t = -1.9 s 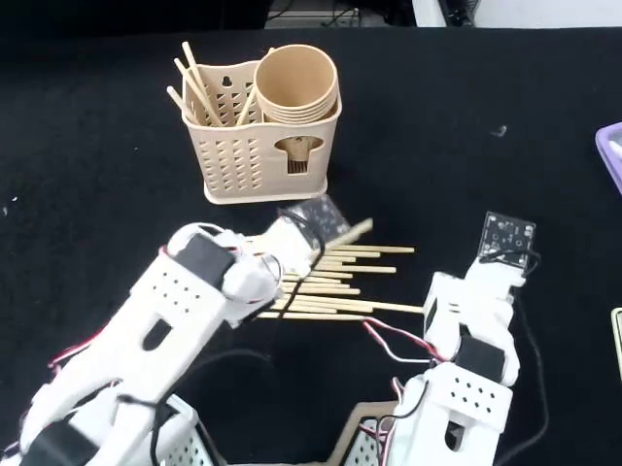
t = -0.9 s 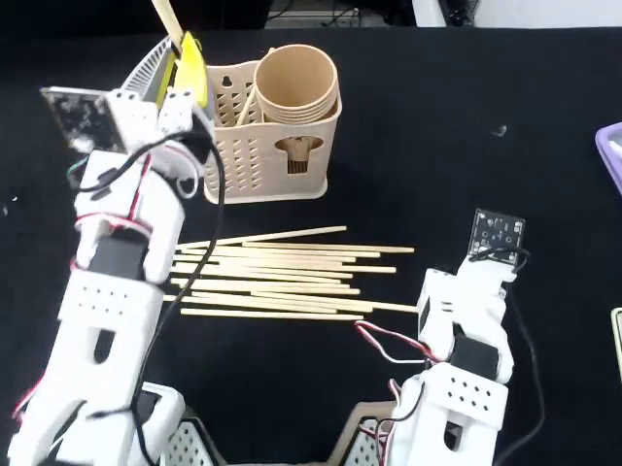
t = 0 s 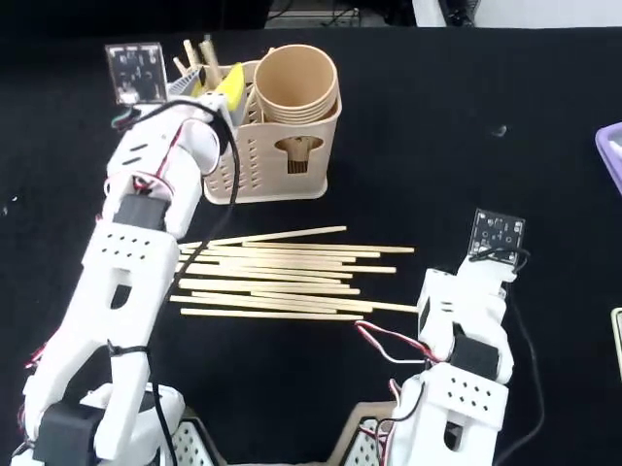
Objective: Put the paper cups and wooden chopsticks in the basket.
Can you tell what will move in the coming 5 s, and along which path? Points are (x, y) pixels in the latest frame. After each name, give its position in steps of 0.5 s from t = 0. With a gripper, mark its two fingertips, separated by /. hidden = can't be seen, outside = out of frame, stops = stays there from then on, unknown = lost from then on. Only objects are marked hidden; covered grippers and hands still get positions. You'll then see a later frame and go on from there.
wooden chopstick: (220, 101) (214, 118) stops
wooden chopstick: (246, 304) (246, 304) (246, 304) (246, 303) (248, 299) (250, 295) (253, 289) (259, 280) (246, 290) (245, 296) (261, 295)
wooden chopstick: (282, 301) (282, 301) (282, 301) (282, 301) (281, 304) (280, 307) (278, 302) (277, 285) (285, 306) (290, 315) (290, 306)
wooden chopstick: (272, 315) (272, 315) (272, 315) (273, 314) (278, 312) (282, 311) (283, 311) (278, 315) (277, 316) (265, 317) (234, 320)
wooden chopstick: (336, 301) (336, 301) (336, 301) (336, 300) (335, 298) (333, 295) (335, 292) (342, 289) (355, 286) (364, 285) (366, 288)
left gripper: (201, 66)/(239, 63) (153, 94)/(193, 89) (107, 242)/(138, 245) (124, 280)/(148, 280) stops
right gripper: (437, 270)/(455, 276) (433, 270)/(453, 275) (401, 274)/(430, 271) (333, 297)/(365, 277) (324, 303)/(352, 278) (315, 309)/(338, 279) (311, 314)/(333, 281) (316, 318)/(338, 283) (307, 325)/(327, 292) (299, 323)/(316, 297) (292, 312)/(305, 297)

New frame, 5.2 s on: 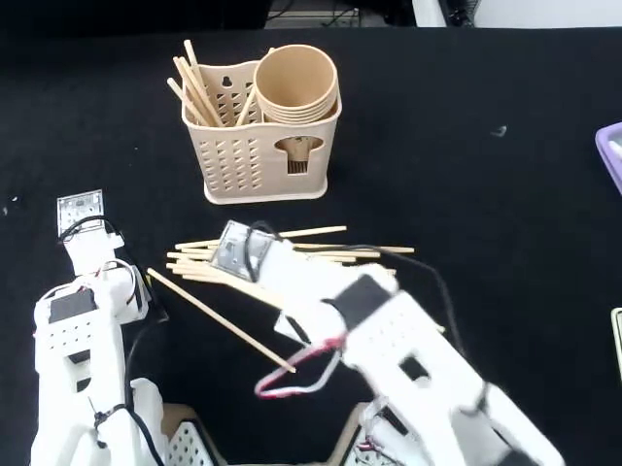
wooden chopstick: (267, 295) (242, 167) (207, 69) (195, 47) (210, 86) (216, 113) stops
wooden chopstick: (290, 303) (260, 184) (219, 88) (204, 61) (222, 104) (232, 134) stops
wooden chopstick: (366, 289) (366, 289) (366, 289) (366, 289) (366, 289) (361, 287) (352, 283) (344, 278) (320, 269) (287, 256) (260, 246)
wooden chopstick: (264, 268) (264, 268) (264, 268) (264, 268) (264, 268) (264, 268) (264, 268) (264, 268) (267, 257) (272, 238) (276, 222)
right gripper: (290, 307)/(300, 297) (254, 194)/(269, 181) (205, 92)/(224, 80) (183, 48)/(200, 38) (192, 42)/(227, 33) (216, 89)/(259, 77) (252, 168)/(287, 148) (289, 246)/(314, 220) (297, 278)/(318, 251) (286, 280)/(306, 254) (273, 284)/(293, 260)

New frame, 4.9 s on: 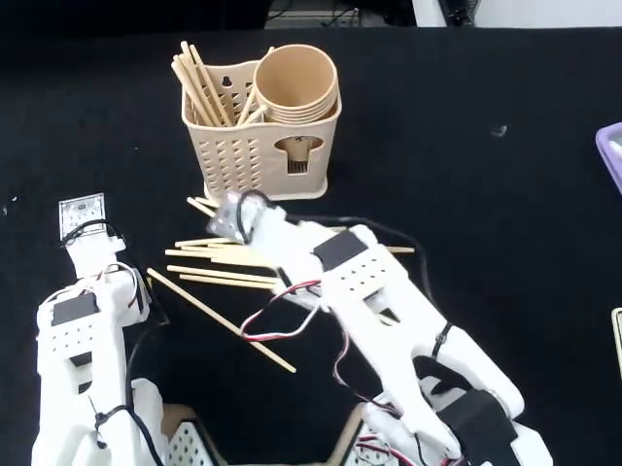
wooden chopstick: (222, 320) (221, 324) (220, 327) (220, 328) (220, 328) (220, 328) (221, 327) (225, 323) (225, 323) (218, 313) (196, 246)
wooden chopstick: (269, 285) (266, 301) (262, 317) (260, 324) (260, 325) (259, 328) (256, 333) (259, 332) (256, 333) (249, 324) (232, 265)
wooden chopstick: (260, 278) (262, 281) (264, 285) (265, 287) (267, 289) (268, 289) (268, 289) (268, 289) (268, 289) (266, 285) (262, 277)
left gripper: (126, 282)/(150, 282) (126, 282)/(149, 282) (126, 282)/(149, 282) (116, 282)/(138, 281) (90, 284)/(110, 279) (79, 284)/(99, 278) stops
right gripper: (278, 281)/(297, 257) (253, 296)/(275, 270) (228, 311)/(252, 282) (222, 321)/(244, 294) (232, 331)/(250, 307) (232, 335)/(246, 314) (225, 335)/(238, 317) (233, 331)/(244, 317) (232, 328)/(241, 317) (230, 323)/(238, 312) (219, 272)/(230, 260)

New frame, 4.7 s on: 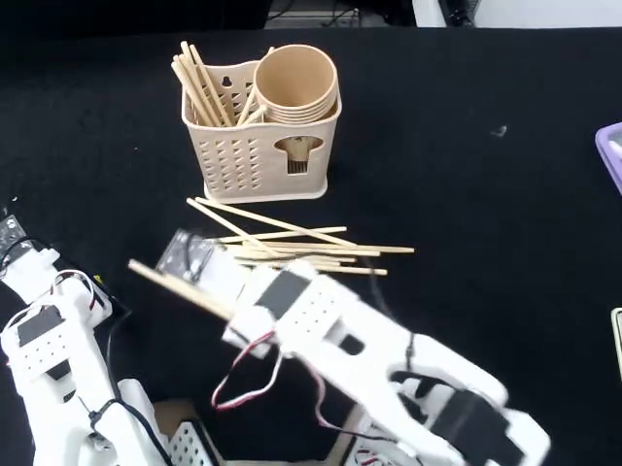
wooden chopstick: (214, 307) (185, 205) (157, 105) (155, 43) (177, 63) (202, 107) (210, 120) stops
wooden chopstick: (246, 318) (223, 229) (197, 138) (181, 73) (197, 87) (216, 108) (223, 109) stops
wooden chopstick: (260, 246) (260, 243) (259, 242) (259, 242) (259, 242) (259, 242) (259, 242) (260, 239) (262, 230) (264, 222) (264, 222)
wooden chopstick: (256, 275) (263, 274) (268, 274) (268, 274) (268, 274) (268, 274) (268, 274) (267, 278) (266, 288) (264, 291) (258, 286)
wooden chopstick: (264, 282) (260, 274) (257, 268) (257, 268) (257, 268) (257, 268) (257, 268) (255, 271) (252, 275) (253, 276) (262, 283)
wooden chopstick: (299, 266) (299, 266) (299, 266) (299, 266) (299, 266) (299, 266) (299, 266) (296, 270) (290, 281) (287, 288) (286, 286)
right gripper: (228, 319)/(237, 309) (213, 241)/(226, 228) (191, 156)/(208, 140) (162, 70)/(180, 55) (174, 60)/(195, 46) (188, 82)/(226, 63) (227, 181)/(266, 156) (262, 276)/(290, 247) (261, 285)/(282, 257) (265, 288)/(280, 266) (266, 291)/(282, 267)

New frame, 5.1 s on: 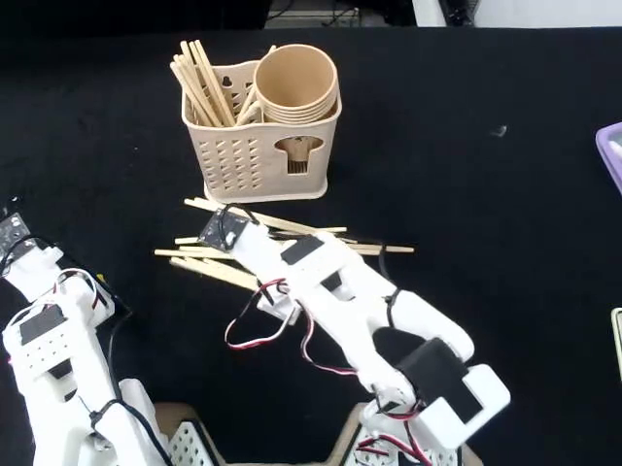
wooden chopstick: (257, 285) (262, 272) (267, 290) (269, 306) (264, 311) (262, 312) (263, 319) stops
wooden chopstick: (264, 284) (261, 290) (262, 290) (262, 289) (264, 292) (264, 293) (260, 306) (260, 302) (243, 285) (224, 204) (206, 122)
wooden chopstick: (286, 285) (264, 264) (283, 287) (297, 303) (295, 300) (294, 300) (293, 314) (292, 311) (275, 293) (250, 214) (226, 135)
right gripper: (266, 291)/(283, 267) (271, 279)/(284, 265) (285, 296)/(299, 277) (295, 313)/(310, 289) (272, 309)/(288, 283) (264, 305)/(279, 282) (259, 309)/(271, 293) (246, 306)/(256, 294) (246, 292)/(255, 282) (222, 208)/(236, 194) (198, 124)/(217, 107)

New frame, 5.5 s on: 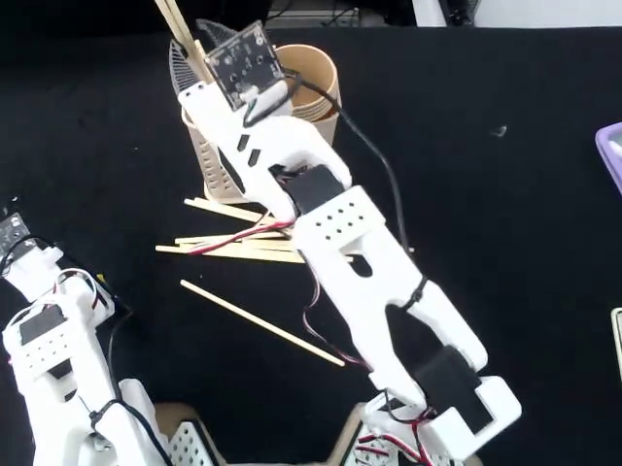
wooden chopstick: (188, 41) (207, 114) (208, 129) stops
wooden chopstick: (201, 56) (222, 126) (225, 141) stops
left gripper: (80, 283)/(100, 277) (80, 283)/(100, 277) (107, 279)/(134, 277) (170, 257)/(205, 268) (231, 224)/(278, 242) (268, 227)/(316, 252) (297, 254)/(334, 289) (308, 245)/(335, 278) (311, 232)/(331, 267) (310, 232)/(325, 268) (309, 233)/(320, 265)
right gripper: (174, 40)/(198, 20) (228, 102)/(266, 81) (345, 203)/(383, 194) (415, 250)/(445, 250) (430, 254)/(456, 256) stops

